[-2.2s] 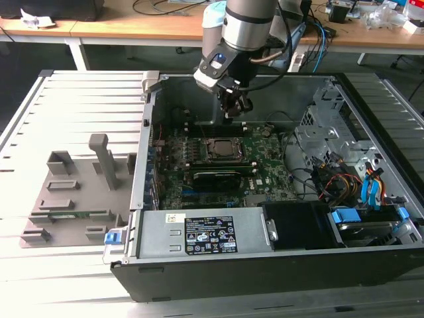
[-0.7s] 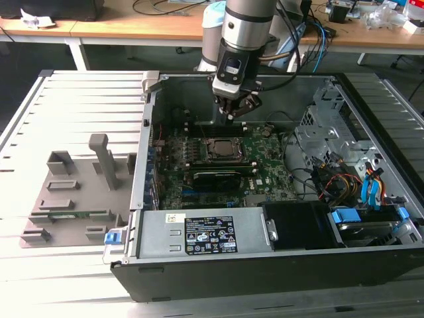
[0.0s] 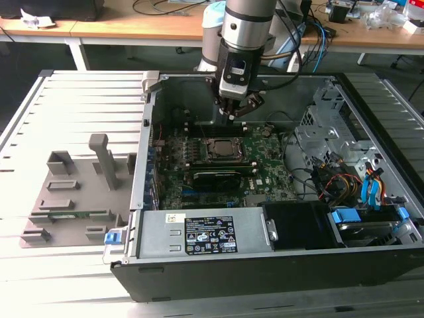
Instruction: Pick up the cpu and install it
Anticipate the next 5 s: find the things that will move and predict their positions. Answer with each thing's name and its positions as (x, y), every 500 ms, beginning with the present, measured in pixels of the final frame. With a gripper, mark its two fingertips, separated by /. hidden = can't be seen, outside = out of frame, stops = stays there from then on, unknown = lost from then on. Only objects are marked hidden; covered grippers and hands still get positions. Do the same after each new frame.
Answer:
gripper: (227, 126)/(226, 126) (227, 126)/(226, 126) (227, 125)/(227, 125) (227, 126)/(227, 126) (227, 124)/(227, 124) (227, 125)/(227, 125) (228, 125)/(227, 125) (225, 126)/(224, 126) (214, 126)/(214, 126) (196, 127)/(196, 127) (193, 124)/(193, 124)

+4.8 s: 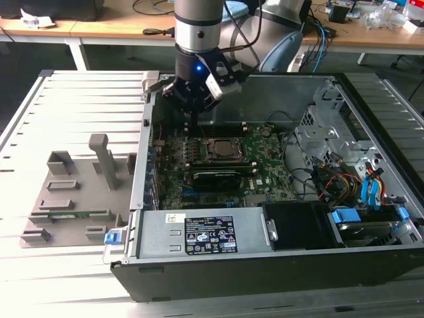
metal CPU socket lever: (203, 132) (203, 132) (204, 131) (206, 130) (212, 131) (218, 132) stops
gripper: (193, 126)/(193, 126) (193, 122)/(192, 122) (198, 122)/(197, 122) (202, 122)/(202, 122) (206, 122)/(205, 122) (207, 122)/(207, 122) (210, 122)/(210, 122) (211, 126)/(211, 126) (211, 129)/(211, 129) (211, 132)/(211, 132) (211, 134)/(211, 134)

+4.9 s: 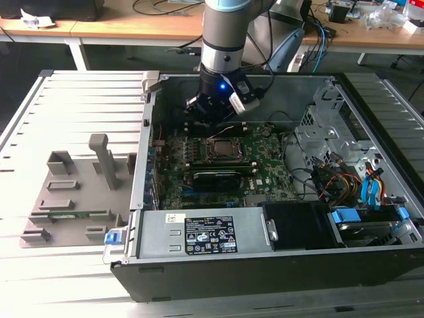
gripper: (211, 134)/(211, 134) (213, 134)/(213, 134) (217, 135)/(217, 135) (222, 136)/(222, 136) (224, 137)/(224, 137) (226, 138)/(226, 138) (230, 138)/(230, 138) (232, 137)/(231, 137) (233, 138)/(233, 138) (234, 145)/(234, 145) (235, 149)/(235, 149)

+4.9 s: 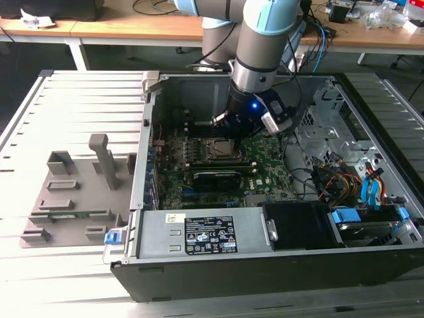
gripper: (235, 149)/(235, 149) (237, 143)/(236, 143) (238, 136)/(238, 136) (238, 135)/(238, 135) (238, 135)/(238, 135) (238, 135)/(238, 135) (239, 140)/(239, 140) (239, 147)/(238, 147) (228, 153)/(227, 153) (220, 155)/(220, 155) (214, 158)/(214, 158)

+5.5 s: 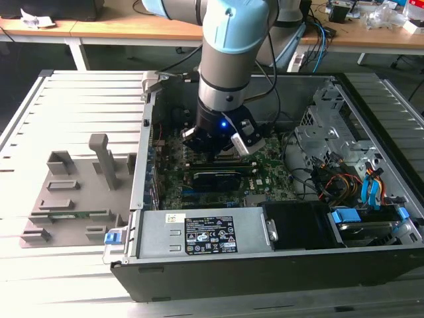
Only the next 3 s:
gripper: (210, 162)/(210, 162) (207, 163)/(207, 163) (206, 162)/(206, 162) (205, 162)/(205, 162) (205, 161)/(205, 161) (211, 158)/(211, 158) (222, 157)/(222, 157)

